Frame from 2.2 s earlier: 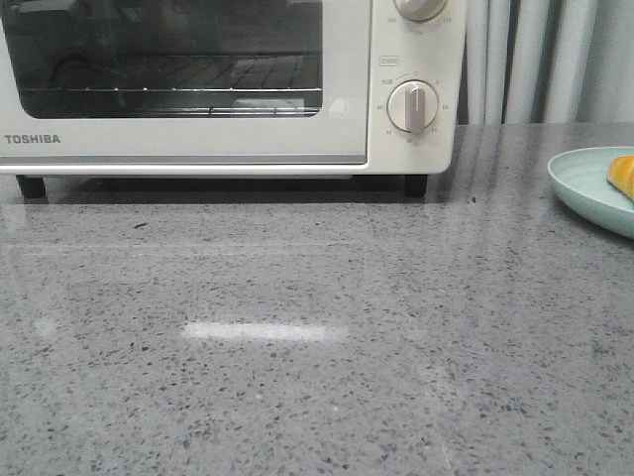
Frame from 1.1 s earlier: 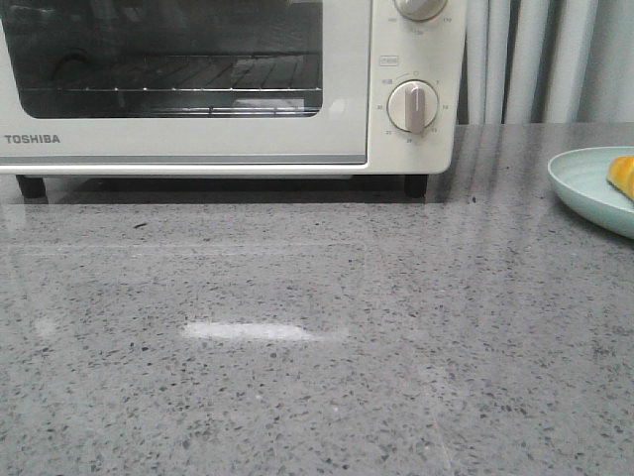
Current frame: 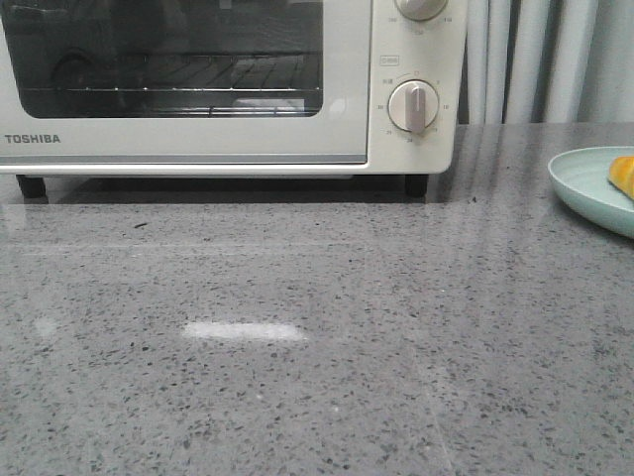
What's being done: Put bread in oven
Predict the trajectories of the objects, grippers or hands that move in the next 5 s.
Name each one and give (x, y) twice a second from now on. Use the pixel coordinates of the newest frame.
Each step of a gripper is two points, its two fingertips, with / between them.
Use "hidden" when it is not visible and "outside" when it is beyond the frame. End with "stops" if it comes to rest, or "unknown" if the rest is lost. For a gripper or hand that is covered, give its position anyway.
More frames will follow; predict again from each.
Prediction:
striped croissant: (624, 176) (624, 176) (624, 176) (624, 176) (624, 176) (624, 176) (624, 176) (624, 176) (624, 176) (617, 146) (594, 67)
oven door with glass window: (182, 77) (182, 77) (182, 77) (182, 77) (181, 79) (180, 81) (180, 210) stops

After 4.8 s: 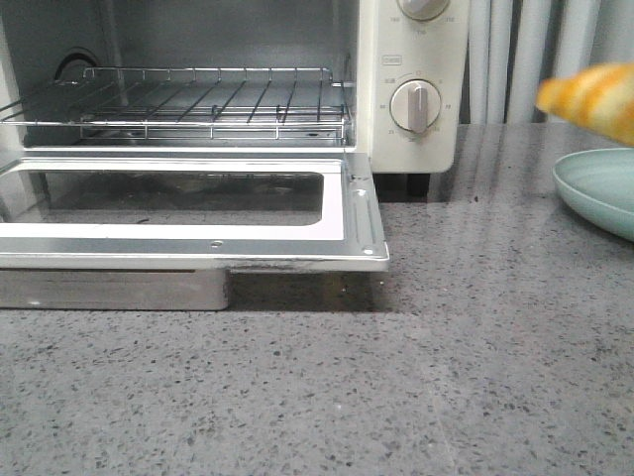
striped croissant: (606, 101) (575, 16) (319, 69) (196, 26) (206, 46) (239, 69) stops
black gripper: outside outside (307, 14)/(351, 28) outside (138, 28)/(212, 24) (154, 37)/(207, 43) (130, 56)/(165, 59) outside outside outside outside

